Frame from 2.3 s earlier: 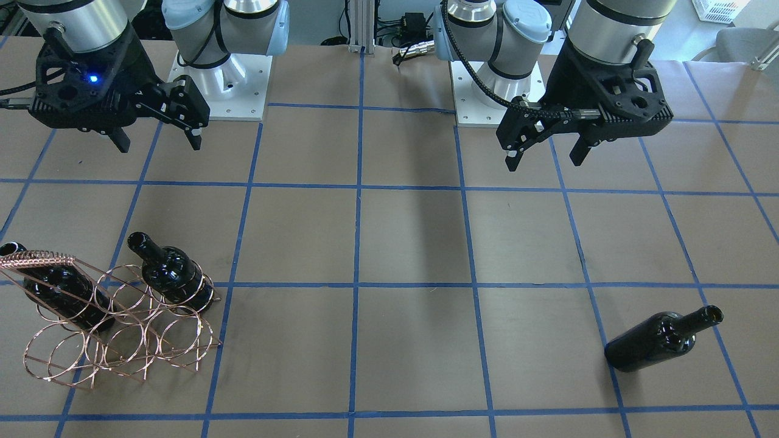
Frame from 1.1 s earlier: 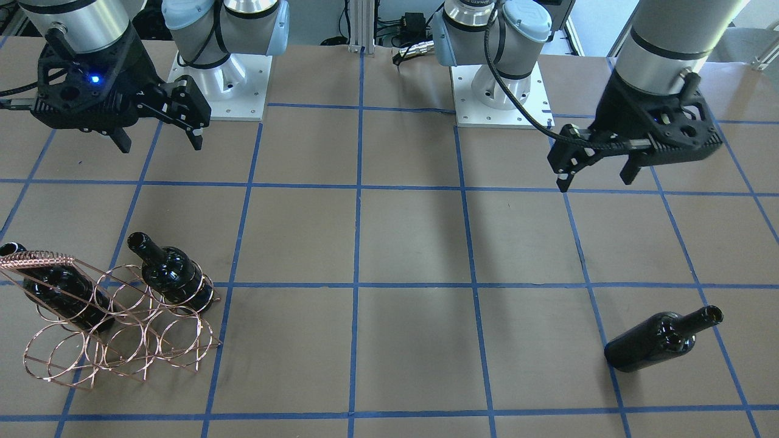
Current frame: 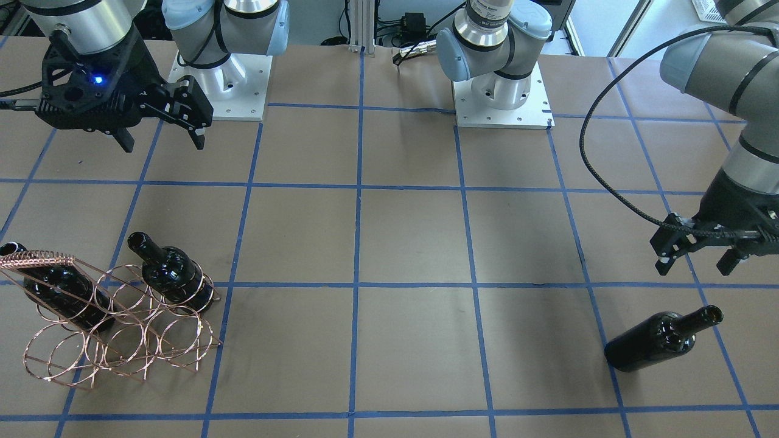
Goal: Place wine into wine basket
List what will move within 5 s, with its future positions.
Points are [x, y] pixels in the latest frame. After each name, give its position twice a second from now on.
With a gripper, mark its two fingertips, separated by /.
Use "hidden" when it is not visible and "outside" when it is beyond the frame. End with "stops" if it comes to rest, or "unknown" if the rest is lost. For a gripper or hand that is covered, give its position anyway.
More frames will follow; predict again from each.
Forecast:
dark wine bottle: [657, 339] [657, 339] [657, 339] [657, 339] [652, 335] [643, 328] [609, 313] [529, 282] [449, 251] [387, 227] [381, 224]
robot's left gripper: [719, 270]/[662, 271] [732, 304]/[673, 302] [739, 325]/[683, 321] [729, 330]/[680, 327] [707, 329]/[682, 327] [703, 327]/[682, 325] [651, 303]/[631, 302] [510, 247]/[491, 248] [429, 211]/[410, 213] [405, 206]/[388, 210] [399, 205]/[381, 210]

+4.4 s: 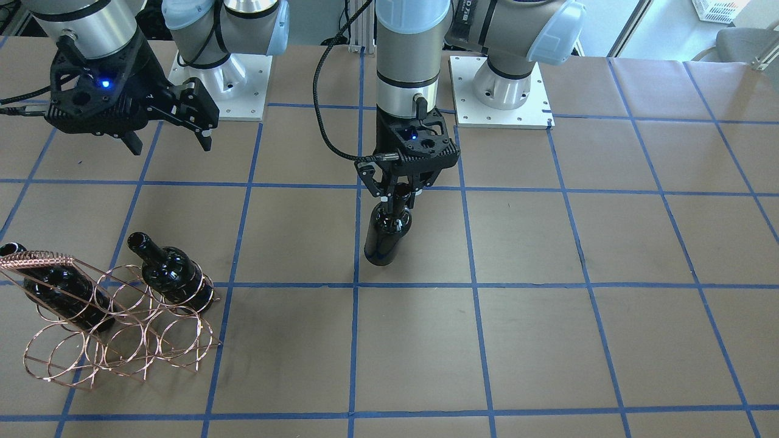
dark wine bottle: [388, 227] [382, 224] [376, 221] stops
robot's left gripper: [408, 207]/[390, 210] [400, 206]/[383, 211] [393, 201]/[376, 206] [392, 201]/[375, 206] [398, 195]/[370, 203] [435, 190]/[384, 202] [547, 199]/[490, 207] [599, 166]/[538, 168] [589, 143]/[529, 142] [589, 138]/[528, 136] [579, 141]/[521, 139]

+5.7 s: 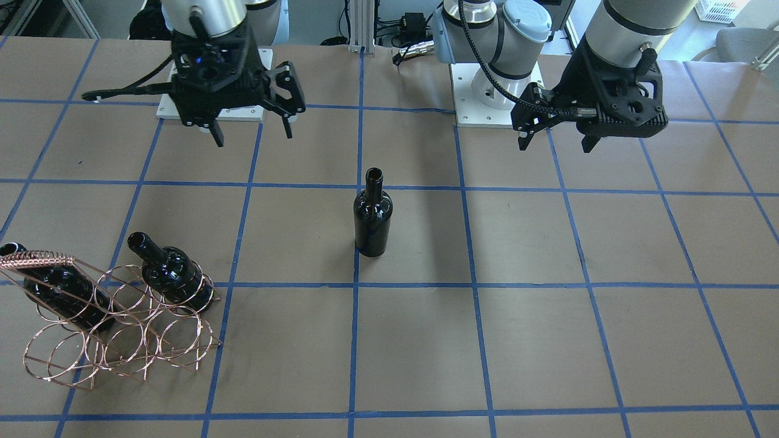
dark wine bottle: [372, 218] [372, 218] [372, 218] [372, 218] [372, 218] [373, 218] [374, 218] [375, 219] [375, 219] [363, 220] [280, 194]
robot's left gripper: [582, 148]/[524, 147] [586, 155]/[528, 154] [588, 152]/[529, 151] [589, 151]/[531, 150] [585, 150]/[528, 149] [597, 145]/[538, 147] stops
robot's right gripper: [290, 140]/[228, 148] [367, 161]/[309, 169] [394, 181]/[341, 186] [398, 193]/[349, 197] [397, 191]/[358, 194] [396, 188]/[357, 191] [393, 190]/[360, 190] [386, 191]/[367, 191] [385, 191]/[368, 192] [374, 191]/[356, 193] [305, 174]/[285, 177]

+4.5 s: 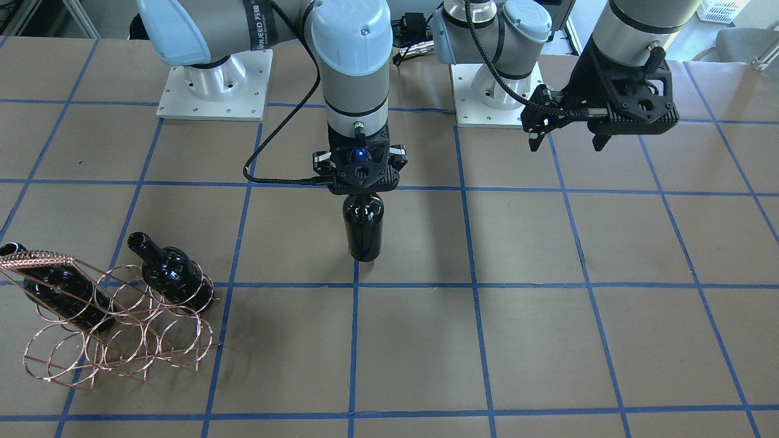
dark wine bottle: [363, 220] [277, 193] [191, 165] [125, 173] [86, 197] [84, 227] [84, 250] [89, 259] [94, 265] [99, 271] [104, 276]
robot's right gripper: [372, 191]/[354, 193] [301, 172]/[280, 176] [192, 129]/[169, 133] [102, 123]/[76, 128] [69, 155]/[42, 161] [65, 192]/[38, 199] [66, 214]/[39, 222] [71, 223]/[45, 231] [75, 228]/[49, 236] [79, 235]/[54, 244] [84, 248]/[60, 257]

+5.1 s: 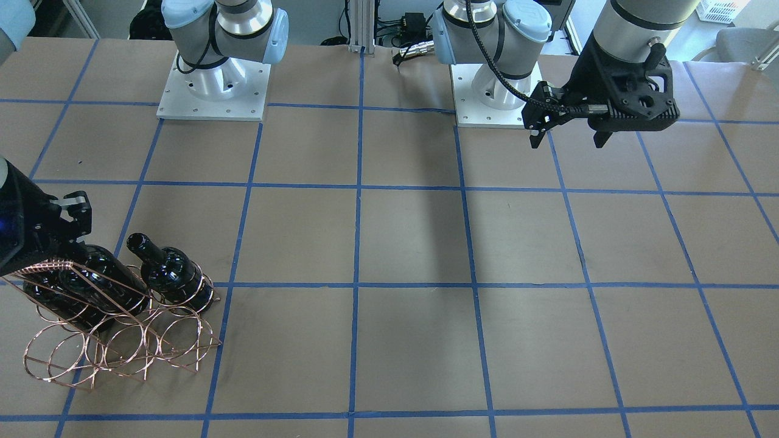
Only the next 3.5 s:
robot's right gripper: [85, 250]/[61, 259] [93, 255]/[71, 264] [98, 259]/[75, 268] [106, 266]/[85, 275] [109, 265]/[86, 275] [112, 248]/[67, 266] [105, 186]/[31, 201] [127, 120]/[52, 121]

